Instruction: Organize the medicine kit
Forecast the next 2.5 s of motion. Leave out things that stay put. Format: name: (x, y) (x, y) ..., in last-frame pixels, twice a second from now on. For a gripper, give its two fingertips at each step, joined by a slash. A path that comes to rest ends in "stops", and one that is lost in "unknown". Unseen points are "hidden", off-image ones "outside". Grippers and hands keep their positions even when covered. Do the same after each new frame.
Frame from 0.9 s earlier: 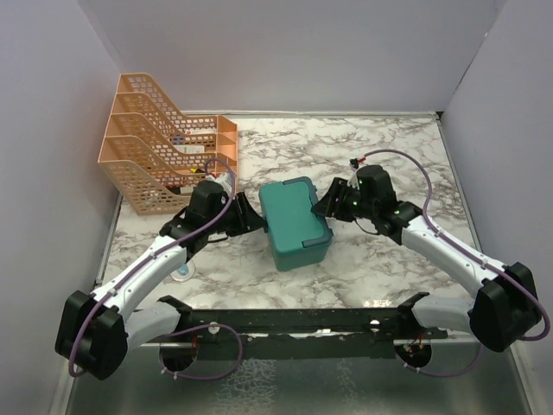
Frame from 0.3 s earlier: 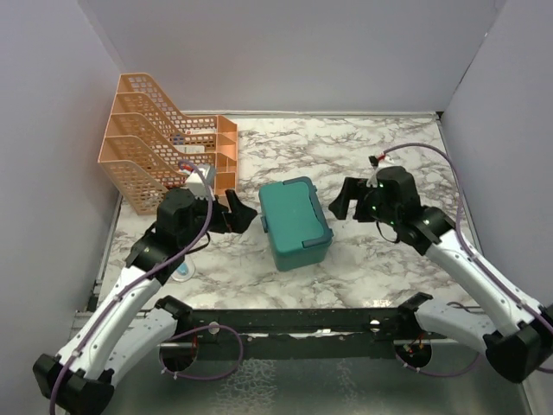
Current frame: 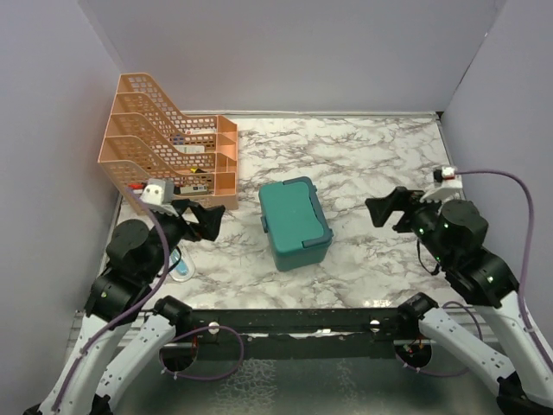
robot's left gripper: (191, 199)/(223, 205) (154, 199)/(192, 203) (148, 206)/(186, 208) (150, 207)/(188, 209) (158, 206)/(195, 211) (161, 205)/(197, 211)
robot's right gripper: (367, 198)/(397, 199) (406, 197)/(440, 201) (409, 201)/(443, 204) (405, 202)/(438, 206) (396, 205)/(428, 203) (385, 213)/(415, 201)

